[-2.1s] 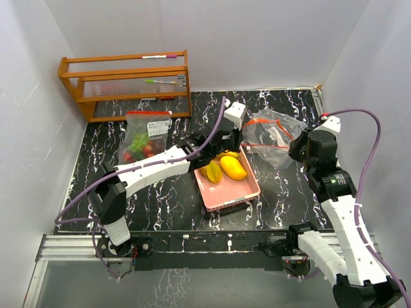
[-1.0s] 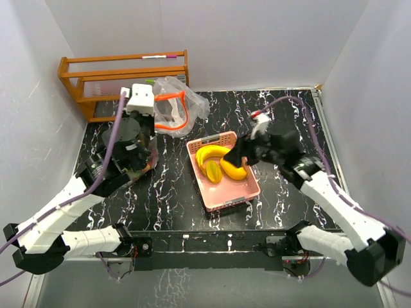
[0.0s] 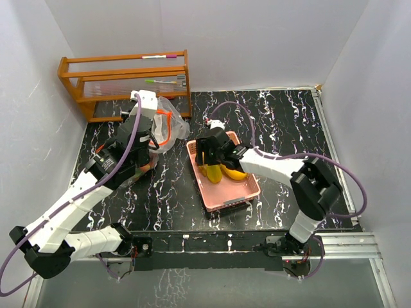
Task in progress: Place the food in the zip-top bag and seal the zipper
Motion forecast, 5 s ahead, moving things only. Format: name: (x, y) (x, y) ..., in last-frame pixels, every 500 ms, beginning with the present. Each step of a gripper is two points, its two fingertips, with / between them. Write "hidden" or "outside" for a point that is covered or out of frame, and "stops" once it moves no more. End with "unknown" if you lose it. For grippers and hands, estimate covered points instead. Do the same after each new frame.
clear zip-top bag with orange zipper: (167, 124) (169, 125) (170, 125) (174, 127) (185, 126) (195, 125) (199, 124) (202, 123) (205, 125) (200, 142) (187, 143)
yellow banana bunch: (211, 157) (212, 157) (213, 152) (211, 134) (199, 153) (194, 163) (199, 149) (205, 132) (207, 124) (200, 139) (185, 148)
yellow-green starfruit: (214, 173) (216, 180) (218, 182) (218, 182) (218, 182) hidden hidden hidden (218, 182) stops
robot's left gripper: (133, 118)/(133, 118) (136, 120)/(136, 120) (136, 120)/(136, 120) (144, 121)/(144, 121) (157, 121)/(157, 121) (168, 120)/(169, 121) (174, 120)/(174, 120) (170, 122)/(171, 122) (185, 126)/(186, 126) (187, 125)/(188, 125) (177, 124)/(177, 124)
robot's right gripper: (197, 159)/(211, 158) (198, 166)/(210, 165) (202, 161)/(206, 160) (202, 153)/(205, 150) (203, 181)/(201, 174) (205, 192)/(201, 186) (196, 174)/(194, 168) (199, 138)/(200, 136) (194, 126)/(197, 127) (184, 135)/(201, 135) (205, 134)/(225, 132)

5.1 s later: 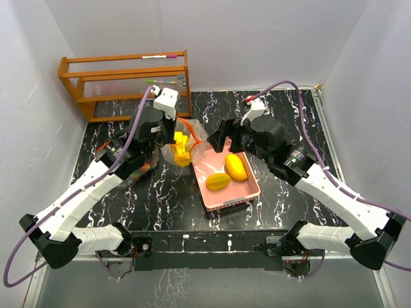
clear zip-top bag with orange zipper: (184, 142) (178, 144) (174, 147) (173, 148) (174, 148) (175, 149) (177, 149) (177, 149) (178, 142) (180, 133) (182, 130)
yellow banana bunch: (181, 149) (173, 148) (169, 151) (168, 153) (169, 153) (170, 154) (173, 154) (173, 154) (177, 149) (181, 141) (183, 137)
yellow-orange mango: (236, 167) (236, 167) (236, 167) (235, 168) (231, 167) (222, 162) (204, 156) (184, 158) (180, 140) (183, 124) (185, 119)
robot's left gripper: (175, 123)/(175, 123) (165, 122)/(165, 122) (159, 123)/(159, 123) (159, 125)/(160, 125) (160, 125)/(160, 126) (160, 126)/(160, 126) (167, 127)/(167, 127) (169, 126)/(169, 126) (166, 126)/(166, 126) (173, 135)/(173, 135) (174, 135)/(174, 135)
robot's right gripper: (208, 138)/(229, 135) (215, 171)/(234, 165) (223, 172)/(243, 167) (223, 173)/(242, 169) (223, 166)/(238, 164) (216, 157)/(232, 155) (196, 166)/(207, 157) (173, 172)/(182, 163) (170, 143)/(184, 142) (175, 123)/(190, 126) (176, 123)/(192, 126)

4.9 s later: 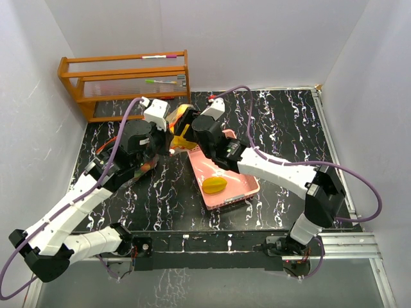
clear zip-top bag with orange zipper: (182, 129) (184, 134) (187, 139) (189, 143) (189, 144) (187, 143) (182, 142) (179, 145) (185, 145) (196, 145) (186, 132)
yellow banana bunch: (182, 136) (183, 141) (185, 146) (186, 151) (186, 152) (184, 151) (180, 151) (177, 156) (184, 156) (195, 155) (178, 142)
yellow-orange mango: (185, 117) (187, 127) (189, 136) (191, 144) (191, 146) (188, 142) (182, 136) (182, 139) (190, 145) (204, 153) (188, 137)
robot's left gripper: (173, 135)/(174, 135) (176, 134)/(176, 134) (177, 135)/(178, 135) (177, 134)/(178, 134) (177, 130)/(177, 130) (178, 130)/(179, 131) (179, 130)/(179, 130) (176, 130)/(176, 130) (164, 128)/(164, 128) (167, 130)/(168, 130) (158, 122)/(159, 123)
robot's right gripper: (176, 121)/(192, 125) (177, 128)/(198, 130) (178, 132)/(199, 133) (199, 137)/(220, 139) (213, 156)/(232, 159) (192, 149)/(210, 151) (186, 142)/(203, 144) (189, 146)/(191, 146) (192, 138)/(193, 138) (199, 136)/(201, 135) (212, 121)/(213, 121)

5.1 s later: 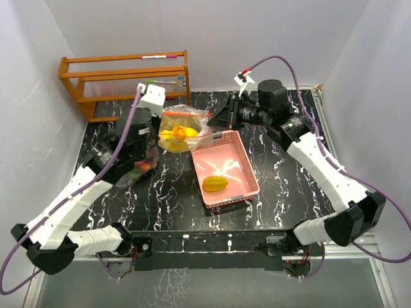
clear zip-top bag with orange zipper: (184, 130) (147, 154) (168, 150) (161, 154) (162, 155) (163, 155) (168, 152) (175, 148) (189, 140) (205, 132) (212, 140)
yellow banana bunch: (175, 139) (143, 154) (163, 150) (154, 154) (156, 155) (158, 156) (160, 154) (169, 150) (183, 146) (198, 144) (206, 151)
yellow-orange mango: (185, 133) (149, 151) (170, 153) (160, 157) (161, 159) (164, 160) (167, 156) (174, 151) (189, 147) (205, 144) (214, 151)
yellow-green starfruit: (215, 184) (215, 184) (215, 184) (215, 184) (215, 183) (216, 182) (209, 147) (177, 147) (190, 133) (212, 117) (220, 131)
robot's left gripper: (151, 116)/(151, 116) (137, 112)/(138, 112) (145, 123)/(146, 123) (137, 124)/(138, 125) (137, 125)/(138, 125) (141, 125)/(141, 125) (148, 124)/(148, 124) (166, 119)/(167, 119) (177, 117)/(178, 118) (188, 120)/(189, 120) (206, 134)/(207, 134)
robot's right gripper: (207, 123)/(208, 123) (206, 143)/(216, 138) (206, 178)/(225, 171) (209, 181)/(228, 171) (206, 187)/(220, 172) (210, 184)/(217, 178) (203, 156)/(211, 145) (169, 162)/(174, 150) (176, 140)/(188, 133) (203, 119)/(219, 117) (210, 133)/(234, 129)

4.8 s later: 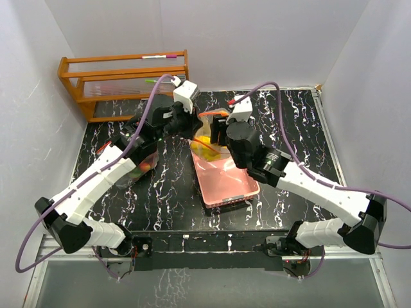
clear zip-top bag with orange zipper: (211, 136) (214, 147) (217, 158) (220, 162) (223, 165) (223, 164) (223, 161) (223, 160) (223, 160) (223, 159) (221, 167)
yellow banana bunch: (204, 148) (208, 155) (211, 161) (216, 168) (220, 174) (222, 176) (223, 174) (223, 174) (223, 174) (222, 173) (213, 178)
yellow-orange mango: (212, 148) (216, 155) (220, 162) (225, 168) (230, 173) (232, 173) (233, 171) (234, 170) (234, 170) (234, 169) (224, 182)
yellow-green starfruit: (219, 125) (222, 139) (225, 154) (227, 159) (229, 163) (228, 163) (225, 162) (224, 161) (224, 161) (225, 160) (219, 170)
robot's left gripper: (203, 123)/(203, 124) (210, 145)/(210, 145) (211, 143)/(212, 143) (210, 143)/(211, 144) (197, 138)/(206, 146) (186, 155)/(202, 171) (190, 170)/(202, 181) (192, 167)/(203, 176) (201, 169)/(209, 177) (206, 171)/(208, 172) (205, 159)/(205, 159)
robot's right gripper: (213, 124)/(229, 122) (213, 150)/(237, 144) (229, 167)/(249, 165) (238, 163)/(240, 164) (242, 143)/(244, 143) (242, 148)/(244, 149) (238, 141)/(240, 141) (238, 140)/(240, 140) (238, 139)/(240, 140) (239, 139)/(241, 139) (242, 143)/(249, 144)

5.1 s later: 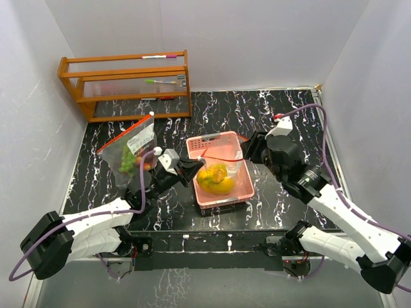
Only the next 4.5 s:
clear zip-top bag with orange zipper: (220, 169) (221, 173) (222, 178) stops
robot's left gripper: (205, 160)/(205, 161) (217, 174)/(217, 174) (210, 173)/(210, 173) (210, 173)/(210, 173) (209, 173)/(210, 174) (209, 174)/(209, 174) (208, 173)/(208, 173) (207, 172)/(207, 172) (200, 163)/(200, 163) (209, 164)/(211, 170)
robot's right gripper: (242, 144)/(252, 145) (226, 157)/(233, 147) (210, 162)/(212, 149) (206, 171)/(205, 161) (204, 173)/(202, 165) (203, 172)/(202, 162) (204, 171)/(202, 164) (204, 168)/(203, 165) (213, 157)/(214, 154) (210, 161)/(210, 158)

